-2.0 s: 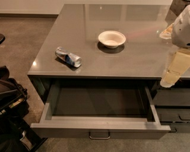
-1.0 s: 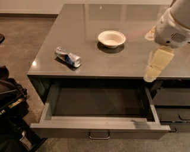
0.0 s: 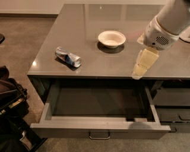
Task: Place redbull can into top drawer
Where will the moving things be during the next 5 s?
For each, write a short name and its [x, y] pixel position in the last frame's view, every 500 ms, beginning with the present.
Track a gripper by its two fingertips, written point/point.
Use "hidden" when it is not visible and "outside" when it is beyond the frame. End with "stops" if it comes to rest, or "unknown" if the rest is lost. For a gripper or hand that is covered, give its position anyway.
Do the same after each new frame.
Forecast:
robot gripper: [136, 78]/[138, 41] [117, 77]/[120, 41] [98, 76]/[101, 41] [86, 72]/[88, 38] [86, 72]/[88, 38] [75, 71]/[78, 38] [65, 69]/[67, 38] [62, 69]/[64, 39] [63, 69]/[65, 41] [65, 70]/[67, 42] [67, 70]/[70, 43]

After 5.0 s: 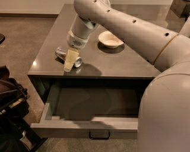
silver and blue Red Bull can: [69, 57] [68, 57] [67, 56] [66, 57] [66, 58] [68, 57] [71, 59] [78, 68] [88, 79] [93, 86] [92, 88]
robot gripper: [67, 70]/[70, 43] [67, 70]/[69, 45] [67, 66]/[69, 49] [67, 63]/[69, 52] [67, 64]/[69, 53] [70, 64]/[71, 52] [73, 67]/[75, 54] [78, 78]/[84, 61] [86, 89]/[94, 72] [91, 97]/[99, 81] [90, 98]/[98, 82]

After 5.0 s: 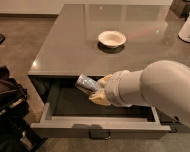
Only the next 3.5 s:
silver and blue Red Bull can: [92, 88] [99, 95] [106, 102] [108, 99] [109, 98] [110, 100] [110, 102] [109, 105]
robot gripper: [90, 98]/[98, 82] [95, 104]/[104, 90] [102, 109]/[110, 98] [104, 105]/[112, 95] [105, 104]/[113, 95] [106, 106]/[114, 97] [106, 108]/[114, 99] [105, 108]/[115, 99]

